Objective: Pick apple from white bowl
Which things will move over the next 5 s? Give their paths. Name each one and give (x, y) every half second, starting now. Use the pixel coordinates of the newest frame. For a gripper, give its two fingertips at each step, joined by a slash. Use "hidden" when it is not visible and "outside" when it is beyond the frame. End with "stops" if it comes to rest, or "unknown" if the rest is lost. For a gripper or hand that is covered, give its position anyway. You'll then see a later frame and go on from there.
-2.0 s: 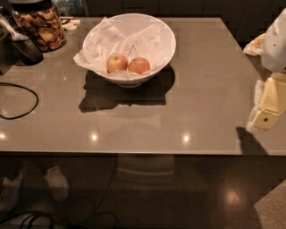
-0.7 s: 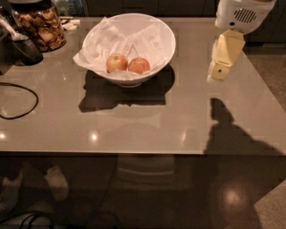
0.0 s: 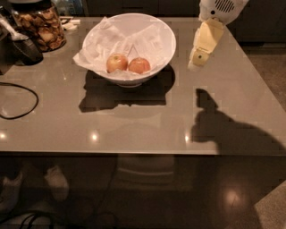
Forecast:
yellow-fingered robot gripper: (194, 69)/(191, 66) (182, 62)/(179, 60) (176, 60)/(173, 57) (164, 57)/(162, 54) (156, 56)/(154, 53) (149, 57)/(148, 53) (145, 60)/(145, 55) (145, 64)/(144, 58) (143, 68)/(143, 60) (141, 70)/(141, 62) (140, 72)/(140, 63)

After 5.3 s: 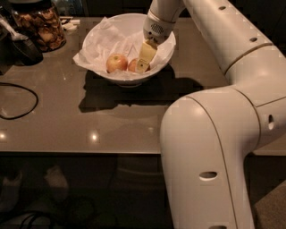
red apple: (139, 67) (139, 67) (139, 67) (139, 67) (139, 67) (140, 66) (139, 66) (139, 62) (141, 53) (143, 43) (144, 35)
yellow-fingered robot gripper: (139, 73)/(140, 64) (140, 75)/(141, 64) (140, 75)/(141, 64) (139, 75)/(140, 64) (138, 76)/(139, 64) (138, 76)/(139, 65) (137, 76)/(139, 65) (137, 72)/(139, 62) (139, 62)/(140, 52) (140, 51)/(141, 43) (141, 45)/(142, 36)

